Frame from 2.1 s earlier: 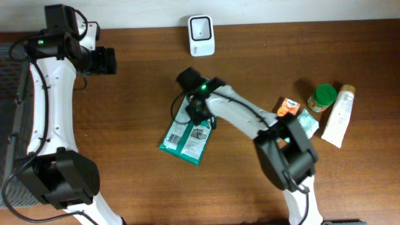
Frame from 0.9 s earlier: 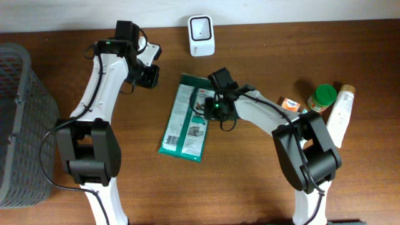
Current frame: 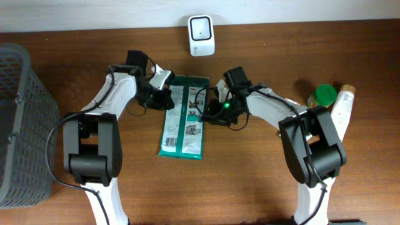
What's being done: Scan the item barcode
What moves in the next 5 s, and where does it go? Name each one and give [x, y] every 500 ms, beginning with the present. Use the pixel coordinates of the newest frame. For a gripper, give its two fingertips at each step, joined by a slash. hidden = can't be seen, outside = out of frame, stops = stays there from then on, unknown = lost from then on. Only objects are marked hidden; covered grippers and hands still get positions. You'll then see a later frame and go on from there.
green and white 3M gloves package: [185, 117] [185, 117] [186, 115] [187, 113] [188, 112] [188, 112] [223, 66] [266, 51] [267, 46] [238, 29] [209, 26]
robot's left gripper: [172, 105]/[173, 105] [174, 112]/[174, 112] [175, 112]/[175, 112] [176, 112]/[176, 112] [176, 112]/[176, 112] [176, 112]/[177, 112] [139, 83]/[147, 82] [126, 85]/[151, 83] [119, 84]/[145, 82] [105, 79]/[131, 75] [105, 79]/[131, 75]
robot's right gripper: [203, 119]/[209, 121] [198, 122]/[205, 124] [185, 114]/[192, 116] [182, 117]/[188, 118] [190, 110]/[192, 111] [188, 115]/[188, 115] [222, 72]/[222, 72] [255, 59]/[255, 59] [256, 52]/[256, 52] [227, 25]/[228, 25] [205, 11]/[205, 11]

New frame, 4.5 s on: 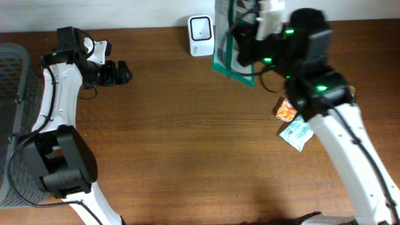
green and white 3M gloves package: [238, 29] [209, 26] [186, 24] [186, 28] [194, 29] [227, 33] [267, 45] [290, 85] [276, 106] stops
robot's right gripper: [227, 25]/[228, 25] [205, 11]/[205, 11] [197, 29]/[197, 29] [197, 31]/[197, 31] [198, 27]/[198, 27] [211, 9]/[211, 9] [266, 52]/[266, 52] [286, 91]/[286, 91] [289, 105]/[306, 112] [305, 82]/[327, 89] [317, 92]/[360, 101]

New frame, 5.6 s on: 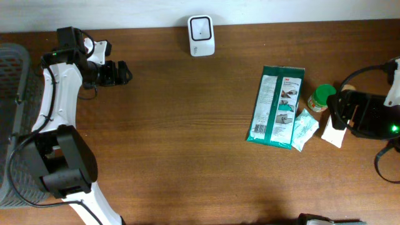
robot's left gripper: [105, 79]/[131, 75] [105, 79]/[131, 75] [105, 79]/[131, 75] [105, 79]/[131, 75] [105, 79]/[131, 75] [105, 79]/[131, 75] [87, 61]/[121, 62] [86, 100]/[124, 103] [98, 132]/[134, 135] [101, 140]/[136, 145] [101, 140]/[136, 145]
robot's right gripper: [318, 98]/[363, 104] [295, 92]/[339, 87] [278, 123]/[314, 117] [270, 137]/[303, 132] stops

